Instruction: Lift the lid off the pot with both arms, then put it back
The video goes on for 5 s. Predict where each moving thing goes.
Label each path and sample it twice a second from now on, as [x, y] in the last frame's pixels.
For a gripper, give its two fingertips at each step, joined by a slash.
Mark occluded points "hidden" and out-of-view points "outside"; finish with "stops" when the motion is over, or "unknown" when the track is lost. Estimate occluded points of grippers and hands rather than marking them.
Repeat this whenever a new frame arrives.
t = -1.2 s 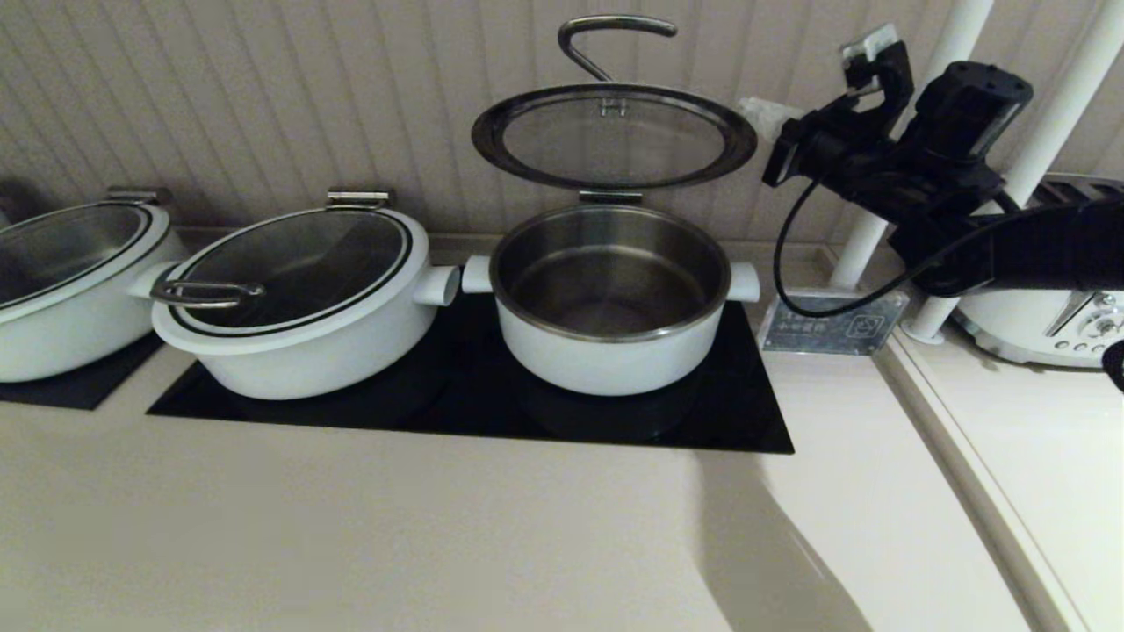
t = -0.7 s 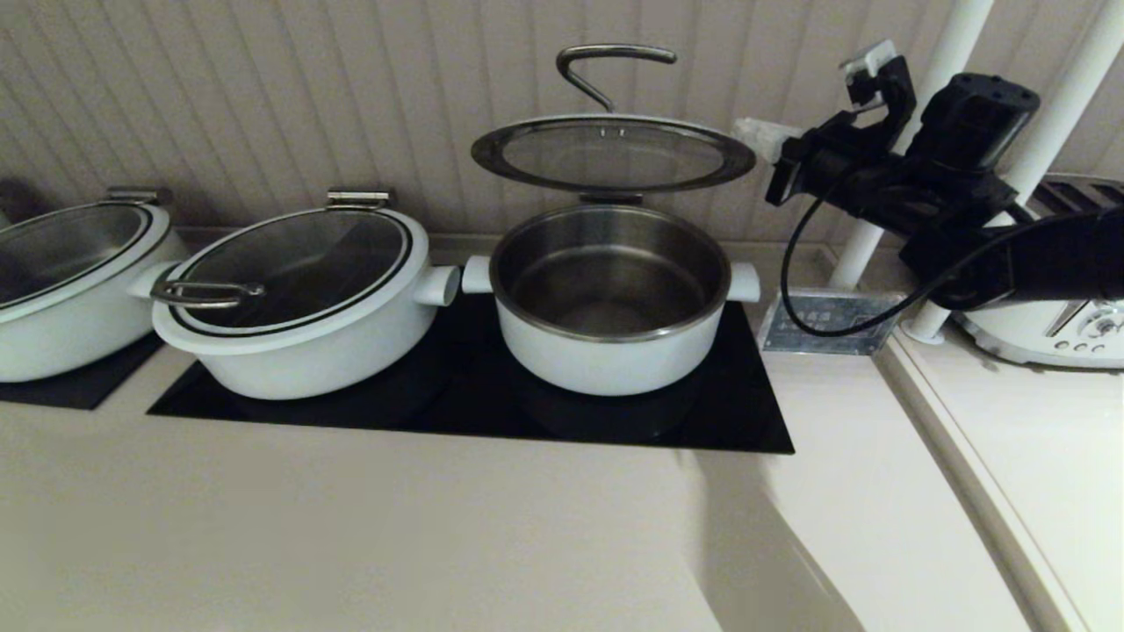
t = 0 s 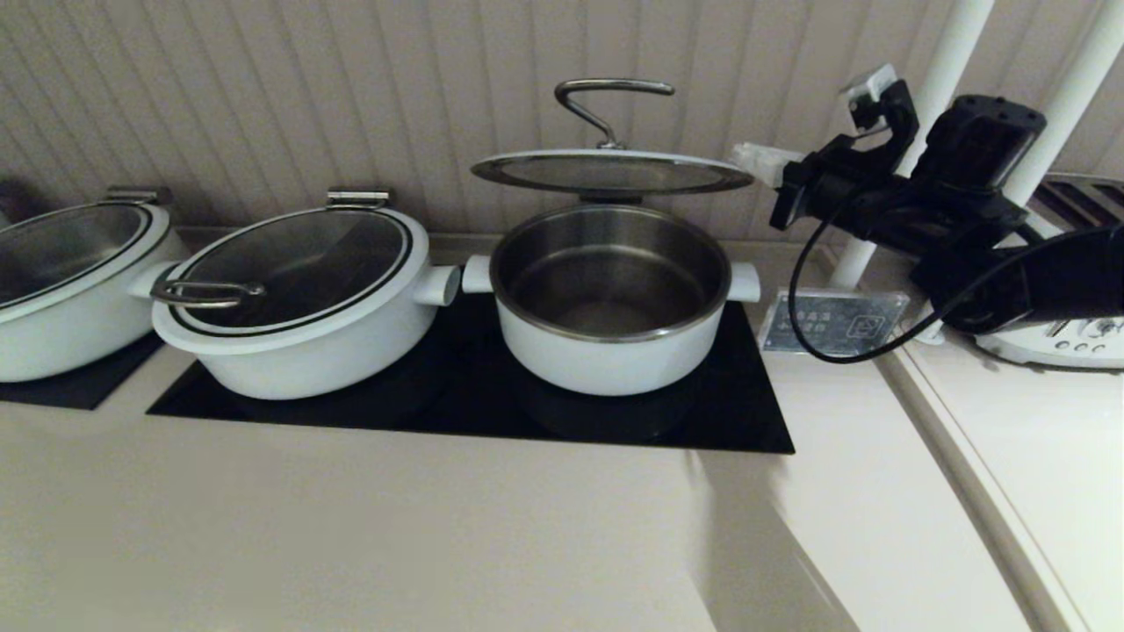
glass pot lid with metal handle: [611, 169] [610, 188] [608, 202] [606, 215] [606, 231] [606, 247] [606, 262] stops
robot's right gripper: [735, 157]/[737, 156] [735, 184]/[737, 183] [726, 207]/[728, 205] [722, 222]/[724, 221] [723, 254]/[724, 252] [719, 264]/[721, 262] [710, 285]/[712, 283] [708, 307]/[709, 305] [708, 311]/[710, 309] [722, 303]/[723, 301] [766, 263]/[768, 261]

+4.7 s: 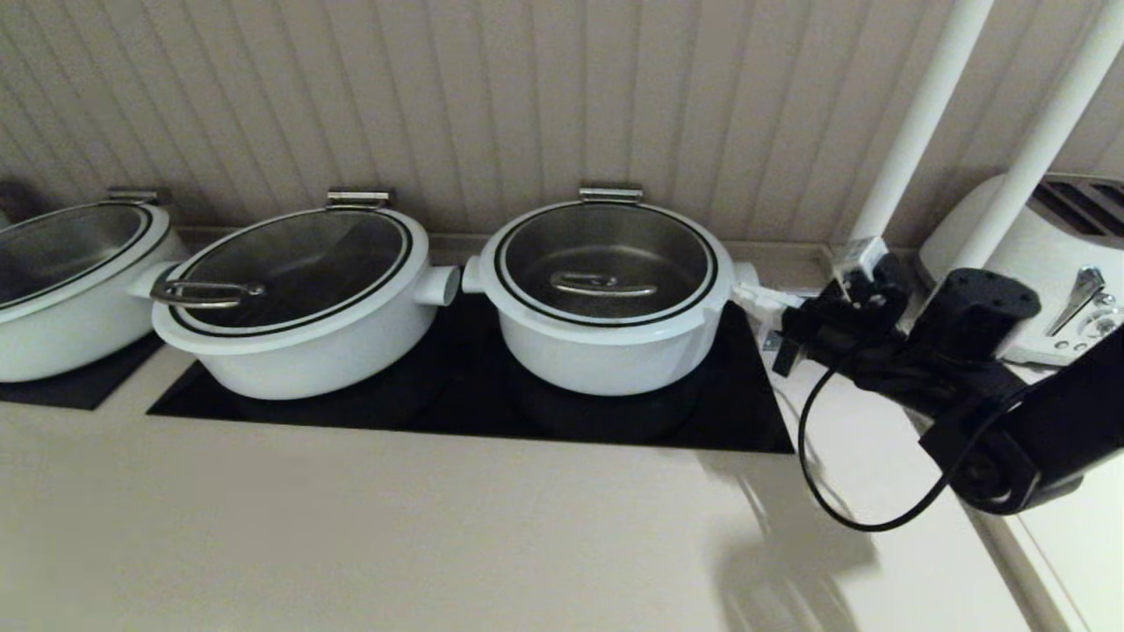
robot's right gripper: [733, 294]/[735, 292] [788, 246]/[791, 244] [848, 240]/[851, 238] [946, 299]/[950, 297] [1068, 462]/[1073, 461] outside outside outside stops

